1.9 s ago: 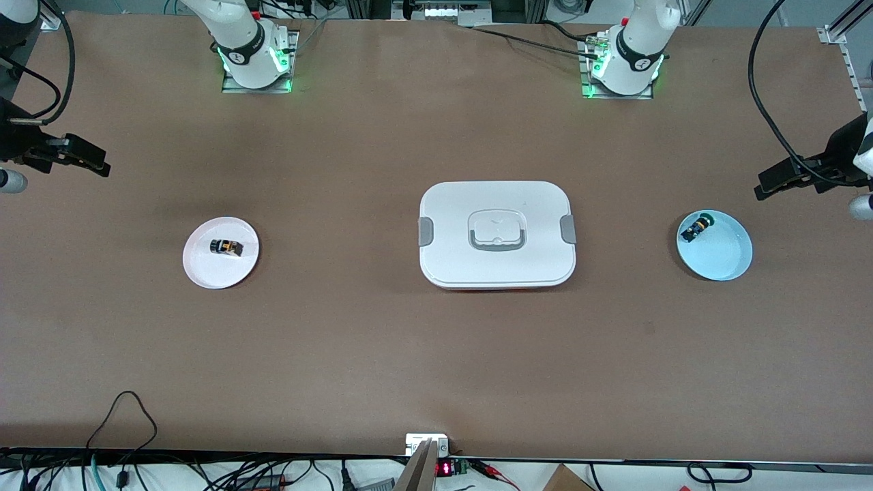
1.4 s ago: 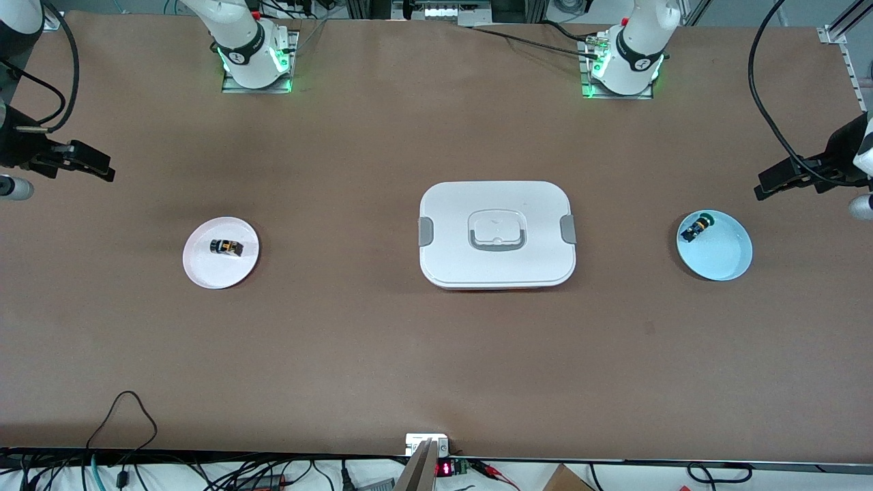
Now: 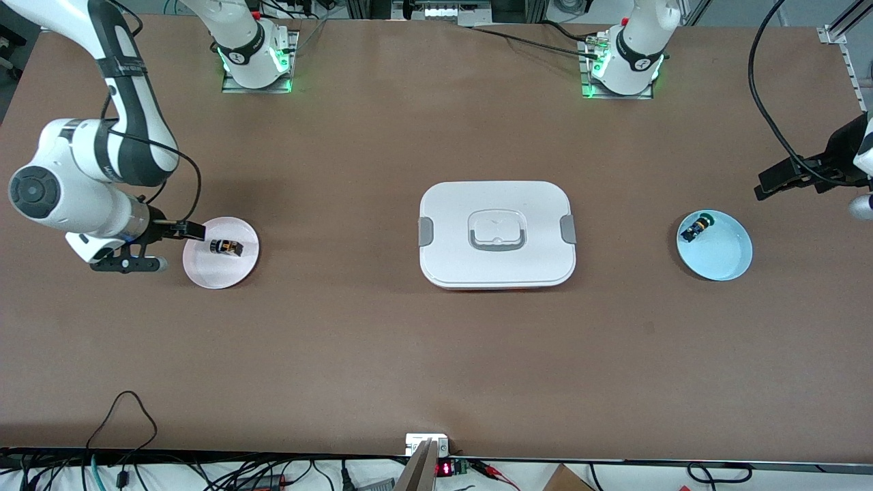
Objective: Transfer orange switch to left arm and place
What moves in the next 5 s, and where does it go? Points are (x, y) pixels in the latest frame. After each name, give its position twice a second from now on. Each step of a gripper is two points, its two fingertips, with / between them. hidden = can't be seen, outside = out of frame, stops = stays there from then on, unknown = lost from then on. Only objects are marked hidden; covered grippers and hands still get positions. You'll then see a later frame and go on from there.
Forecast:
orange and black switch: (226, 247) (226, 247) (226, 247) (226, 247) (226, 247) (226, 247) (226, 247) (226, 247) (240, 234) (263, 211) (287, 188)
robot's right gripper: (162, 236)/(201, 237) (191, 238)/(227, 239) (200, 244)/(235, 245) (203, 246)/(238, 247) (205, 248)/(240, 249) (209, 252)/(243, 254) (210, 250)/(244, 251) (214, 251)/(240, 252) (209, 244)/(235, 246) (198, 236)/(228, 236) (251, 216)/(283, 206)

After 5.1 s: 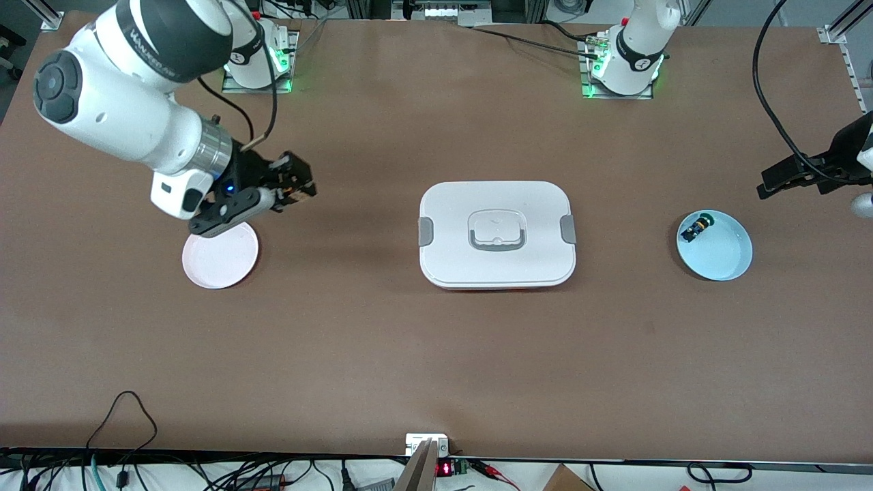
orange and black switch: (293, 181) (351, 171) (408, 160) (457, 153) (486, 157) (488, 175) (488, 180) (489, 180) (490, 181) (501, 185) (559, 202)
robot's left gripper: (761, 194)/(817, 190) (749, 188)/(801, 187) (708, 165)/(736, 169) (659, 173)/(649, 177) (586, 177)/(573, 188) (521, 153)/(513, 166) (493, 155)/(488, 167) (489, 161)/(486, 170) (483, 165)/(482, 170) (490, 168)/(488, 173) (551, 192)/(551, 197)
robot's right gripper: (279, 208)/(309, 193) (352, 202)/(375, 165) (432, 174)/(443, 130) (469, 180)/(470, 136) (503, 178)/(502, 133) (501, 200)/(503, 156) (500, 203)/(502, 159) (501, 202)/(504, 158) (502, 202)/(504, 158) (502, 205)/(506, 155) (496, 212)/(501, 153)

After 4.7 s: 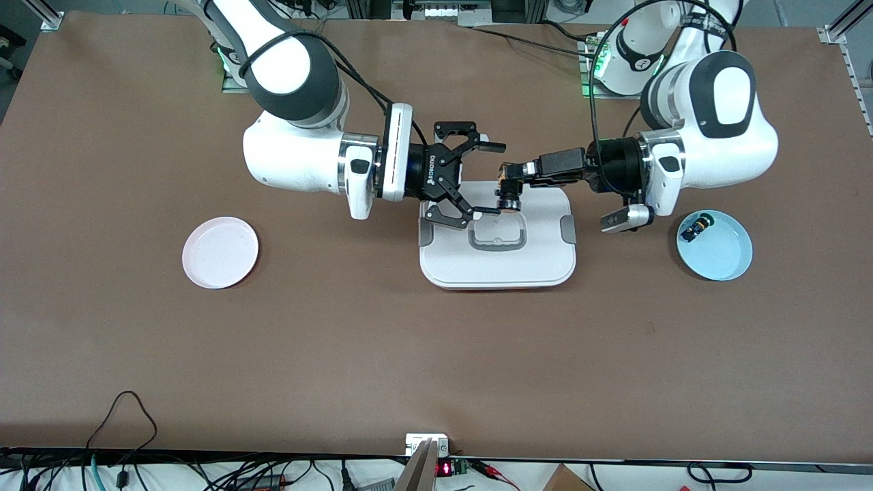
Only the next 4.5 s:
orange and black switch: (510, 187) (594, 211) (668, 218) (727, 237) (732, 250) stops
robot's left gripper: (505, 174)/(503, 179) (589, 199)/(593, 203) (667, 208)/(679, 210) (724, 231)/(738, 233) (727, 243)/(741, 244) (721, 248)/(734, 248) (726, 250)/(763, 253) (753, 234)/(801, 236) (769, 178)/(826, 178) (768, 176)/(825, 176)
robot's right gripper: (501, 208)/(505, 150) (464, 228)/(472, 169) (361, 244)/(367, 189) (302, 223)/(311, 188) (243, 203)/(276, 196) (111, 213)/(164, 212) (60, 201)/(111, 206) (66, 182)/(117, 187) stops

